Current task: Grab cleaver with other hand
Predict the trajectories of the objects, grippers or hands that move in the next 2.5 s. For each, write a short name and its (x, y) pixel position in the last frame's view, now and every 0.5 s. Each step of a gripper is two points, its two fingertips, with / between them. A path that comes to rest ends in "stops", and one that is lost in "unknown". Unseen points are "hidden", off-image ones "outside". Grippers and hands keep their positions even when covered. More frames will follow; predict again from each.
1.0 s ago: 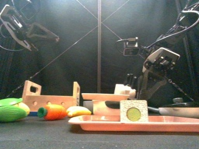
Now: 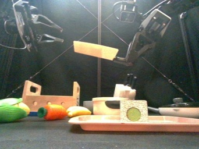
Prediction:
toy cleaver with black handle: (100, 52) (98, 48) (96, 45) (95, 44) (95, 46) (95, 47)
left gripper: (62, 30)/(63, 41) (68, 31)/(67, 44) (75, 31)/(72, 46) (83, 31)/(79, 46) (83, 36)/(80, 45) (83, 41)/(81, 45)
right gripper: (129, 65)/(127, 62) (123, 57)/(122, 55) (119, 53)/(118, 51) (118, 53)/(116, 50) (118, 54)/(117, 51) (118, 55)/(117, 52)

